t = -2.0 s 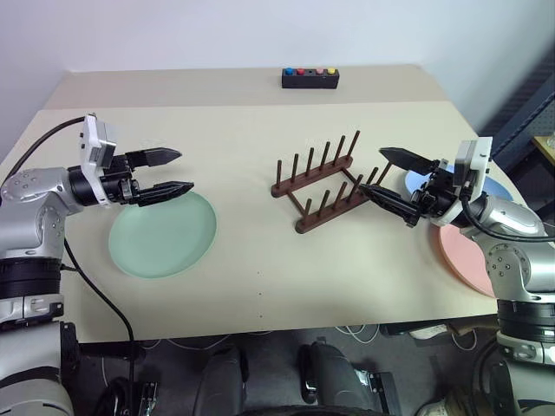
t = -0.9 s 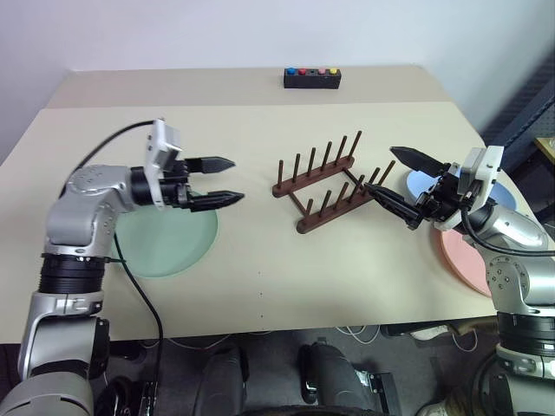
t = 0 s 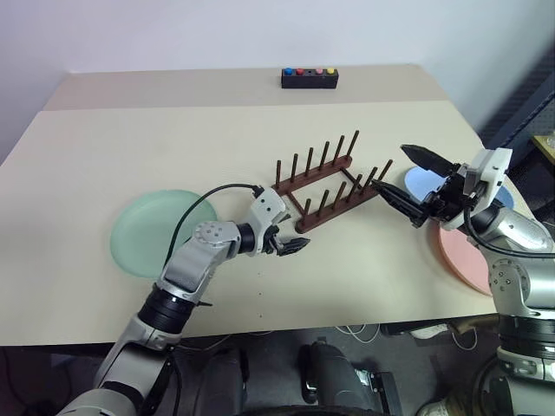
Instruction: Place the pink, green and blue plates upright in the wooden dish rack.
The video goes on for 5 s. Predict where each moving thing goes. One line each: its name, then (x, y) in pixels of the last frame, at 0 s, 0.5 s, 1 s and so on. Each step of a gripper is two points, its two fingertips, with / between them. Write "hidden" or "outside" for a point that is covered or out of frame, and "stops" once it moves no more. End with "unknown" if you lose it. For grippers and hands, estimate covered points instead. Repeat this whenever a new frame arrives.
brown wooden dish rack: (329, 185) (329, 185) (325, 180) (322, 181) (325, 188) (332, 200) (334, 207) (332, 204) stops
left gripper: (290, 216)/(310, 240) (303, 211)/(318, 237) (305, 219)/(311, 226) (295, 218)/(301, 228) (282, 221)/(290, 233) (279, 228)/(287, 244) (279, 233)/(288, 249) (281, 230)/(290, 246) (284, 228)/(291, 243) (284, 220)/(291, 245) (271, 198)/(277, 232)
right gripper: (401, 146)/(371, 180) (403, 145)/(373, 179) (403, 145)/(374, 179) (417, 147)/(385, 180) (429, 171)/(404, 207) (440, 193)/(421, 233) (442, 198)/(424, 239) (442, 195)/(424, 237) (443, 193)/(424, 234) (442, 193)/(422, 234) (441, 187)/(421, 230)

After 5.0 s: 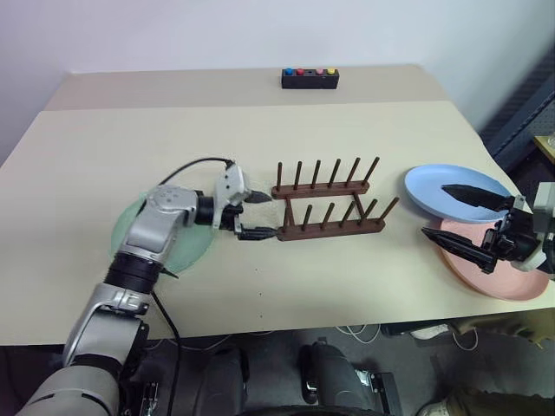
brown wooden dish rack: (330, 202) (330, 202) (330, 202) (330, 202) (329, 200) (327, 191) (326, 182) (325, 174) (325, 170) stops
left gripper: (271, 198)/(277, 232) (265, 194)/(266, 197) (282, 234)/(283, 238) (291, 253)/(292, 256) (295, 246)/(296, 249) (293, 230)/(295, 232) (294, 220)/(296, 222) (290, 209)/(292, 210) (287, 203)/(288, 205) (288, 200)/(289, 203) (284, 201)/(284, 204)
right gripper: (441, 187)/(421, 230) (403, 202)/(398, 210) (382, 224)/(379, 229) (369, 233)/(366, 236) (368, 231)/(366, 233) (359, 220)/(356, 223) (358, 211)/(356, 213) (357, 202)/(354, 205) (356, 198)/(354, 200) stops

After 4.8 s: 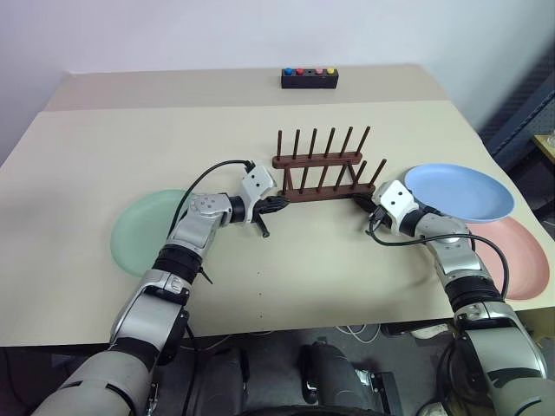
pink plate: (494, 255) (494, 255) (494, 255) (494, 255) (494, 255) (494, 255) (493, 253) (490, 250) (473, 253) (456, 225) (461, 147)
blue plate: (460, 193) (460, 193) (460, 193) (460, 193) (460, 193) (460, 193) (458, 192) (458, 190) (452, 189) (442, 190) (440, 190)
left gripper: (289, 199)/(290, 202) (276, 204)/(277, 206) (231, 171)/(243, 196) (244, 174)/(248, 208) (257, 178)/(253, 219) (264, 178)/(258, 221) (261, 180)/(256, 223) (261, 181)/(255, 224) (261, 179)/(256, 223) (260, 173)/(258, 216) (260, 158)/(262, 202)
right gripper: (354, 194)/(351, 197) (350, 202)/(348, 206) (383, 179)/(362, 207) (418, 198)/(393, 226) (453, 216)/(425, 245) (468, 245)/(440, 272) (464, 258)/(450, 271) (467, 262)/(460, 267) (466, 262)/(457, 268) (469, 230)/(462, 234) (491, 143)/(488, 142)

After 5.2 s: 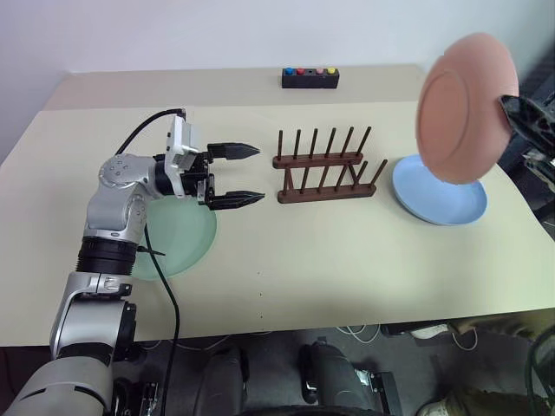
pink plate: (467, 108) (423, 83) (401, 96) (397, 108) (390, 120) (383, 134) (379, 135) stops
left gripper: (260, 151)/(265, 195) (247, 140)/(259, 183) (248, 140)/(261, 184) (245, 143)/(258, 186) (246, 144)/(258, 188) (245, 141)/(258, 185) (245, 140)/(259, 185) (238, 138)/(254, 179) (230, 137)/(246, 172) (155, 155)/(172, 171) (118, 188)/(125, 191)
right gripper: (503, 101)/(500, 97) (456, 68)/(454, 63) (433, 81)/(431, 77) (427, 91)/(425, 88) (416, 102)/(415, 99) (406, 117)/(404, 114) (401, 124)/(408, 108) (404, 137)/(412, 111) (410, 155)/(415, 114) (383, 188)/(386, 136) (372, 200)/(374, 146)

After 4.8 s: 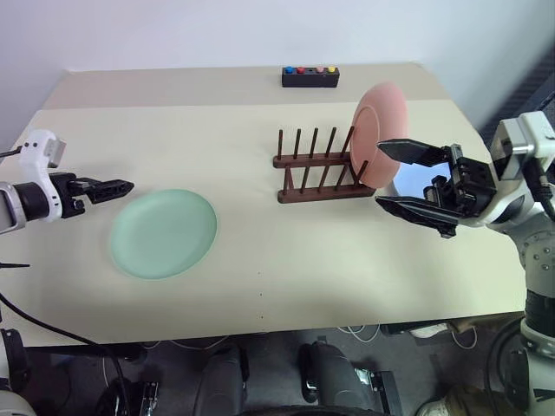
green plate: (164, 234) (164, 234) (164, 234) (164, 234) (164, 234) (164, 234) (173, 219) (181, 194) (186, 108) (200, 65) (220, 66)
left gripper: (127, 183)/(134, 185) (104, 196)/(112, 200) (107, 218)/(138, 213) (109, 222)/(138, 218) (112, 226)/(139, 222) (122, 229)/(134, 227) (131, 215)/(138, 214) (140, 192)/(142, 190) (148, 132)/(150, 130) (165, 105)/(166, 103) (186, 109)/(187, 107)
right gripper: (376, 199)/(376, 145) (368, 200)/(370, 148) (363, 200)/(370, 150) (364, 198)/(372, 148) (365, 195)/(373, 147) (366, 193)/(375, 146) (367, 192)/(376, 145) (368, 192)/(376, 144) (355, 188)/(369, 141) (343, 185)/(364, 134) (330, 174)/(360, 117)

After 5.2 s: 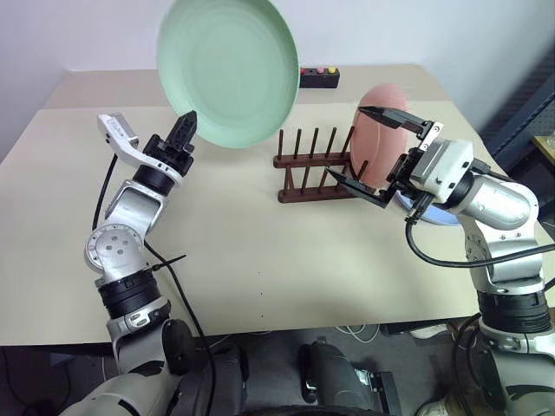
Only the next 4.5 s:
green plate: (228, 69) (239, 69) (243, 65) (251, 66) (261, 66) (277, 74) (283, 74) (287, 78) (298, 76) (330, 28)
left gripper: (193, 113)/(195, 111) (202, 112)/(204, 110) (206, 110)/(208, 108) (212, 109)/(213, 107) (218, 107)/(219, 105) (229, 111)/(231, 109) (234, 112)/(236, 110) (237, 119)/(238, 117) (237, 114)/(246, 107) (193, 123)/(215, 132)
right gripper: (325, 168)/(358, 108) (297, 163)/(331, 111) (280, 160)/(310, 141) (283, 169)/(320, 120) (285, 182)/(283, 140) (293, 172)/(287, 133) (297, 169)/(290, 130) (298, 152)/(295, 147) (301, 148)/(298, 144) (307, 107)/(305, 101)

